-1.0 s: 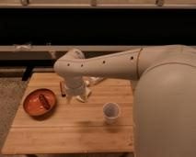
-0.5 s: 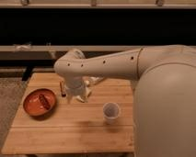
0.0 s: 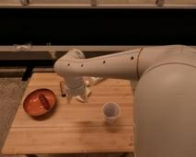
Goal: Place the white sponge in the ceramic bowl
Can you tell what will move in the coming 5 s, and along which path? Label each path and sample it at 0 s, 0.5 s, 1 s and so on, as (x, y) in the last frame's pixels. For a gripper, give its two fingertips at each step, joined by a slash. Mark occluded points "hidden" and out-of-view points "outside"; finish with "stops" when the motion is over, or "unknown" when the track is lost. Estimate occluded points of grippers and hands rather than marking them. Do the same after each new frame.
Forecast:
robot's right gripper: (67, 103)/(86, 101) (67, 103)/(86, 101) (67, 103)/(86, 101) (68, 101)/(86, 99) (70, 94)/(86, 94) (71, 92)/(86, 92) (72, 93)/(87, 93) (74, 92)/(89, 93) stops

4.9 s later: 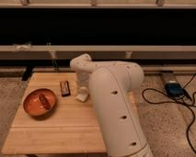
white sponge: (84, 95) (84, 96) (84, 95) (83, 92) (84, 91) (92, 95) (100, 98) (105, 101) (109, 104) (111, 106) (112, 106)
robot's right gripper: (76, 92)/(90, 93) (79, 94)/(89, 94) (83, 94)/(85, 95) (82, 89)/(83, 89) (84, 87)/(85, 88) (91, 91)/(92, 91) (100, 93)/(102, 93) (106, 96)/(107, 96) (108, 99)/(109, 99) (105, 100)/(117, 103) (103, 98)/(124, 103)

